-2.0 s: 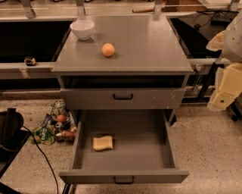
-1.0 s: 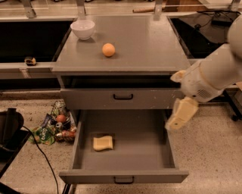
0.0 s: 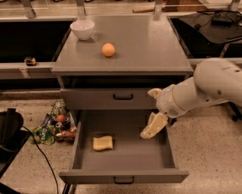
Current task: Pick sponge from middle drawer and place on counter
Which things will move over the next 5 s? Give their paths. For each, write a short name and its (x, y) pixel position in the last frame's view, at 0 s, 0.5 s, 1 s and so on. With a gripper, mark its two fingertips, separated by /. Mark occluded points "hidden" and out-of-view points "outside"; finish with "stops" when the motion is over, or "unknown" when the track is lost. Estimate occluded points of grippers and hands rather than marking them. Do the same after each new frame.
yellow sponge: (103, 143) (103, 143) (103, 143) (103, 143) (103, 143) (103, 143) (103, 143) (103, 143) (103, 143) (105, 142) (111, 140)
robot gripper with yellow fingers: (149, 93)/(142, 136) (139, 107)/(133, 147) (133, 116)/(127, 153) (129, 120)/(123, 155) (124, 121)/(118, 154) (120, 121)/(114, 152) (114, 123)/(109, 152) (108, 127)/(103, 153) (105, 132)/(102, 151) (106, 135)/(104, 149) (112, 133)/(110, 148)

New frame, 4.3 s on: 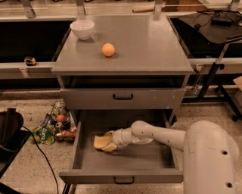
yellow sponge: (103, 142) (109, 141) (115, 139) (121, 136) (126, 129) (130, 123) (136, 109) (142, 92) (147, 78) (152, 63) (159, 43)
robot gripper with yellow fingers: (104, 136)/(102, 149) (110, 134)/(108, 148) (117, 132)/(114, 147) (122, 128)/(120, 145) (126, 121)/(124, 139) (131, 113)/(129, 133) (137, 98)/(135, 120) (143, 81)/(140, 104) (148, 66)/(146, 89) (154, 52)/(151, 75) (161, 31)/(157, 54)

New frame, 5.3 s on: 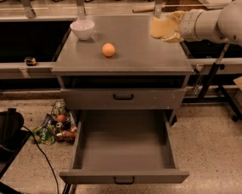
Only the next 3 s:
yellow sponge: (164, 27) (171, 18) (172, 14) (162, 18) (153, 23) (147, 27) (145, 29)
robot gripper with yellow fingers: (167, 16)/(162, 39) (174, 7)/(168, 29) (175, 3)/(169, 26) (166, 8)/(159, 29) (157, 15)/(150, 33) (151, 19)/(144, 36) (150, 21)/(143, 38)

